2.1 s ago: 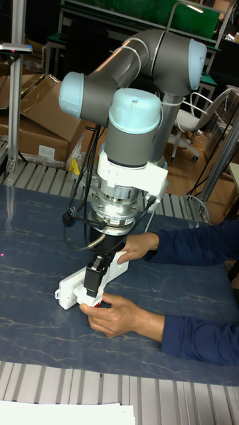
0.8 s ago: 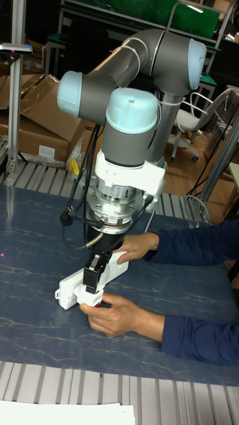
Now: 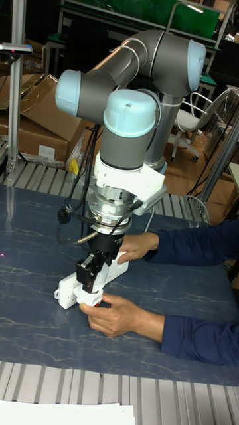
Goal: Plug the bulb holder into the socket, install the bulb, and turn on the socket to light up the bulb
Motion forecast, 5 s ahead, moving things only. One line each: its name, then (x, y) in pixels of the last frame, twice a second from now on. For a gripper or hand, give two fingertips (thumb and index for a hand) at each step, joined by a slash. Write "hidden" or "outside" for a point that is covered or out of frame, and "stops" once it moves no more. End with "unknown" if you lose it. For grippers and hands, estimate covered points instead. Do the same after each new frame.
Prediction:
black two-finger gripper: (87, 291)/(106, 273) (85, 289)/(106, 276) (83, 286)/(106, 278) (83, 284)/(107, 279) (82, 281)/(107, 280) (83, 279)/(108, 280) (84, 279)/(109, 280) (84, 279)/(110, 280) (84, 282)/(112, 279) (84, 284)/(113, 279) (85, 287)/(114, 278)

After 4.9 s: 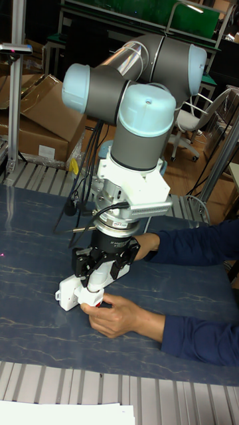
black two-finger gripper: (84, 286)/(115, 279) (86, 290)/(113, 278) (88, 294)/(112, 277) (89, 294)/(110, 275) (90, 294)/(108, 273) (90, 294)/(106, 271) (91, 292)/(104, 271) (90, 291)/(104, 271) (89, 291)/(105, 272) (86, 289)/(106, 277) (84, 287)/(107, 281)

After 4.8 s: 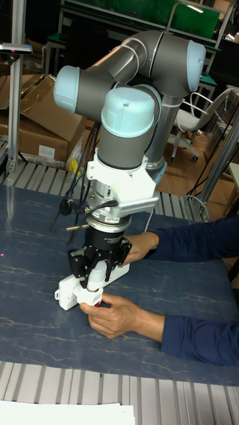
black two-finger gripper: (84, 288)/(107, 281) (84, 286)/(108, 281) (84, 285)/(108, 281) (84, 284)/(109, 281) (83, 287)/(109, 280) (81, 291)/(110, 280) (83, 292)/(111, 277) (87, 291)/(113, 274) (90, 294)/(111, 274) (90, 294)/(108, 274) (89, 293)/(105, 272)

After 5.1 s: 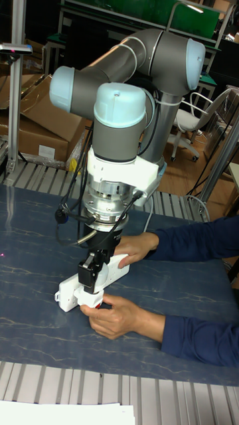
black two-finger gripper: (89, 293)/(104, 272) (90, 293)/(104, 272) (92, 293)/(103, 273) (92, 294)/(103, 273) (91, 294)/(104, 274) (88, 291)/(106, 277) (86, 288)/(107, 280) (83, 285)/(108, 283) (85, 282)/(110, 283) (86, 281)/(111, 284) (85, 282)/(113, 283)
hand on the right: (119, 267)/(111, 255) (119, 267)/(111, 255) (119, 267)/(111, 255) (119, 267)/(111, 255) (119, 267)/(111, 255) (120, 267)/(112, 254) (121, 266)/(113, 254) (122, 266)/(113, 254) stops

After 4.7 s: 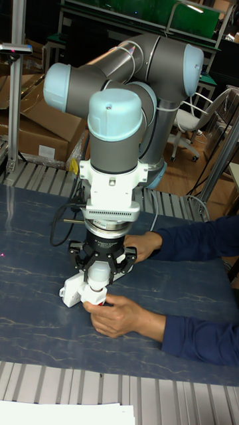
black two-finger gripper: (86, 281)/(111, 284) (84, 282)/(114, 282) (81, 284)/(116, 280) (79, 285)/(118, 279) (84, 285)/(118, 275) (88, 292)/(117, 275) (92, 296)/(114, 277) (92, 296)/(111, 276) (93, 294)/(109, 275) (91, 293)/(108, 277) (87, 291)/(110, 281)

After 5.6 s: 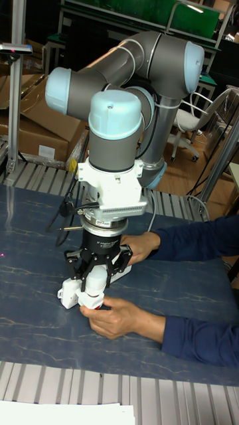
black two-finger gripper: (83, 291)/(108, 288) (83, 289)/(108, 288) (82, 288)/(109, 288) (82, 287)/(110, 287) (86, 289)/(116, 284) (90, 292)/(121, 282) (93, 296)/(120, 280) (96, 302)/(114, 280) (95, 299)/(111, 277) (94, 296)/(108, 275) (92, 293)/(105, 272)

